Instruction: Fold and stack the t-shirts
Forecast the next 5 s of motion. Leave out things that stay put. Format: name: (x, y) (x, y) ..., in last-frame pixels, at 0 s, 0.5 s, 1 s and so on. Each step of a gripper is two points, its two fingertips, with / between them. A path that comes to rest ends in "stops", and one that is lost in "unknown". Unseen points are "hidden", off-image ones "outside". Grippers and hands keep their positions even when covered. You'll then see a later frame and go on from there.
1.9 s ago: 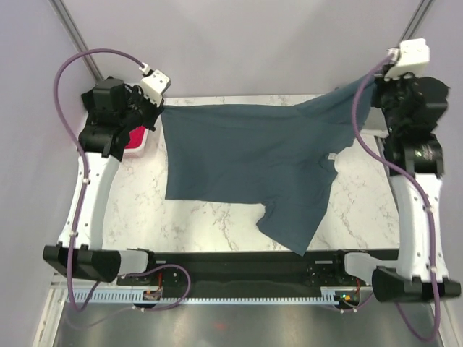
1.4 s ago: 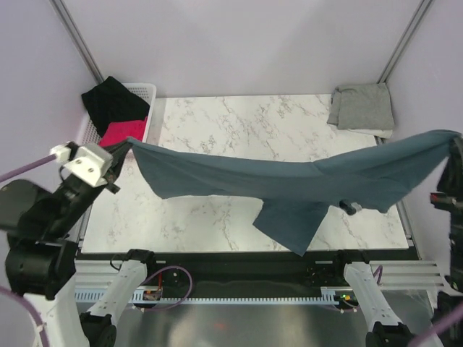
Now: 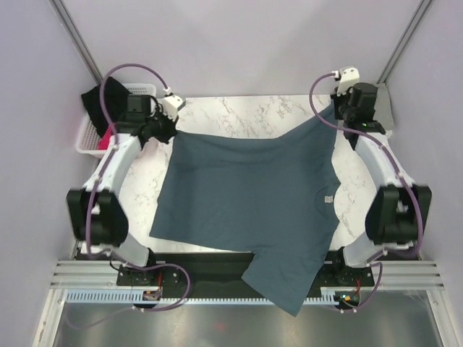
dark teal t-shirt: (257, 199) (254, 189) (251, 179) (250, 176) (250, 173) (250, 175) (250, 180) (250, 185) (250, 189) stops
robot's left gripper: (175, 132)/(175, 132) (185, 115)/(185, 115) (175, 118)/(175, 118) (172, 114)/(172, 114) (173, 113)/(173, 113) (175, 115)/(175, 115) (173, 131)/(173, 131) (163, 133)/(163, 133) (167, 144)/(167, 144) (169, 165)/(169, 165) (158, 166)/(170, 175)
robot's right gripper: (339, 102)/(339, 102) (319, 93)/(319, 93) (301, 91)/(301, 91) (306, 82)/(306, 82) (309, 82)/(309, 82) (315, 82)/(315, 82) (317, 108)/(317, 108) (321, 112)/(321, 112) (323, 128)/(323, 128) (320, 145)/(320, 145) (315, 163)/(317, 162)

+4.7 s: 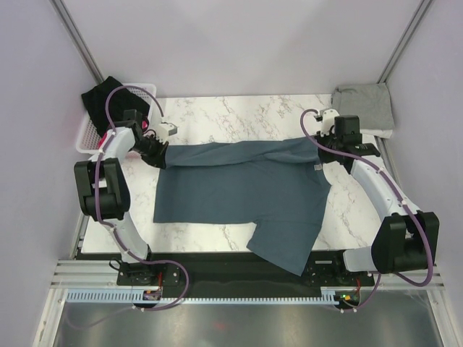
robot's left gripper: (165, 167)/(165, 167) (156, 163)/(170, 172) (165, 159)/(179, 164) (171, 178)/(185, 179) (172, 179)/(185, 179) (169, 176)/(181, 177) (167, 175)/(176, 176) (169, 176)/(170, 176) (168, 173)/(168, 173) (164, 166)/(169, 166) (166, 171)/(170, 171)
robot's right gripper: (319, 154)/(319, 154) (309, 165)/(319, 161) (289, 163)/(296, 161) (286, 154)/(293, 152) (288, 156)/(288, 156) (289, 155)/(289, 155) (289, 156)/(289, 156) (289, 156)/(289, 156) (290, 155)/(290, 155) (284, 164)/(284, 164) (278, 178)/(278, 178)

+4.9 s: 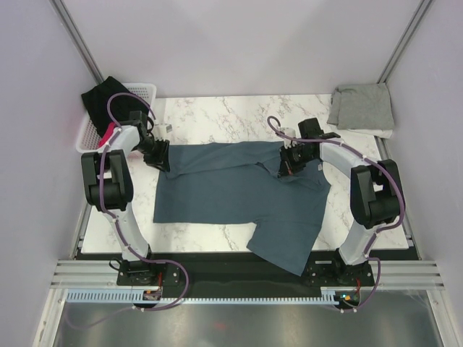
robot's left gripper: (165, 170)/(169, 170) (167, 172)/(170, 172) (167, 175)/(171, 175) (168, 172)/(168, 172) (163, 166)/(163, 166) (161, 169)/(162, 169) (154, 148)/(166, 150) (163, 149)/(174, 150) (162, 150)/(172, 151) (167, 150)/(167, 150) (167, 145)/(167, 145)
robot's right gripper: (278, 176)/(278, 176) (277, 180)/(277, 180) (277, 179)/(277, 179) (277, 179)/(277, 179) (276, 180)/(276, 180) (275, 187)/(275, 187) (272, 178)/(278, 175) (309, 144)/(316, 144) (307, 146)/(314, 145) (310, 147)/(311, 147) (312, 147)/(312, 147)

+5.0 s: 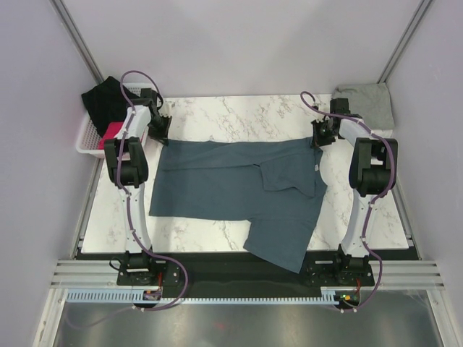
dark teal t-shirt: (247, 189) (245, 185) (245, 185) (245, 185) (251, 172) (255, 159) (256, 155) stops
robot's left gripper: (167, 144)/(167, 144) (168, 132)/(168, 132) (172, 129)/(180, 131) (179, 146)/(187, 147) (184, 139)/(191, 141) (187, 128)/(195, 130) (178, 112)/(198, 119) (173, 126)/(194, 134) (169, 160)/(187, 167) (166, 160)/(184, 168) (164, 164)/(181, 171)
robot's right gripper: (312, 147)/(312, 147) (314, 150)/(314, 150) (314, 148)/(316, 147) (312, 149)/(312, 149) (312, 132)/(312, 132) (312, 117)/(312, 117) (309, 100)/(325, 94) (297, 162)/(309, 149) (299, 221)/(300, 205) (300, 232)/(299, 216) (299, 229)/(298, 217)

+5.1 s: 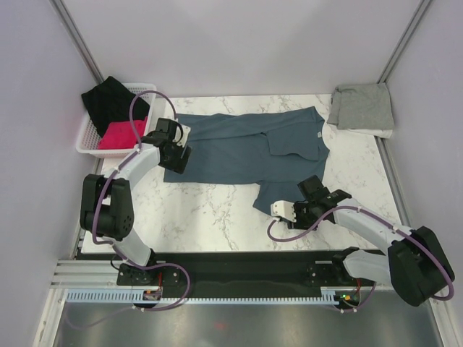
dark teal t-shirt: (256, 155) (256, 155) (256, 155) (256, 154) (255, 149) (253, 139) (251, 133) stops
robot's left gripper: (164, 164)/(181, 171) (155, 176)/(168, 178) (161, 181)/(171, 183) (167, 182)/(167, 182) (168, 163)/(168, 163) (170, 137)/(170, 137) (171, 125)/(172, 125) (166, 131)/(176, 134) (169, 143)/(178, 145) (172, 147)/(172, 147) (172, 150)/(172, 150)
robot's right gripper: (299, 227)/(298, 218) (300, 219)/(300, 219) (299, 216)/(299, 216) (300, 215)/(300, 215) (303, 179)/(303, 179) (312, 125)/(312, 125) (299, 93)/(299, 93) (294, 101)/(308, 93) (280, 126)/(291, 128) (280, 129)/(285, 130) (277, 103)/(277, 103)

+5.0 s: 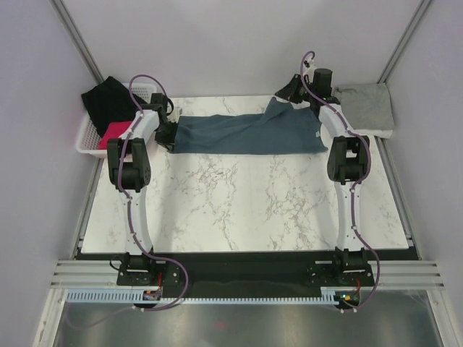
dark teal t-shirt: (252, 132) (252, 133) (252, 133) (252, 133) (250, 135) (238, 150) (239, 152) (239, 151) (239, 152) (239, 156) (244, 163)
robot's left gripper: (171, 150)/(173, 150) (165, 143)/(172, 145) (182, 131)/(189, 133) (186, 142)/(193, 144) (189, 158)/(196, 160) (206, 192)/(212, 197) (216, 189)/(223, 195) (207, 200)/(213, 206) (207, 204)/(213, 210) (225, 214)/(229, 220) (254, 226)/(257, 232)
robot's right gripper: (275, 96)/(277, 96) (275, 97)/(287, 101) (295, 122)/(303, 125) (279, 131)/(293, 131) (279, 127)/(296, 127) (263, 118)/(280, 116) (259, 115)/(277, 113) (267, 104)/(286, 103) (267, 123)/(283, 126) (262, 119)/(277, 123) (254, 117)/(269, 121)

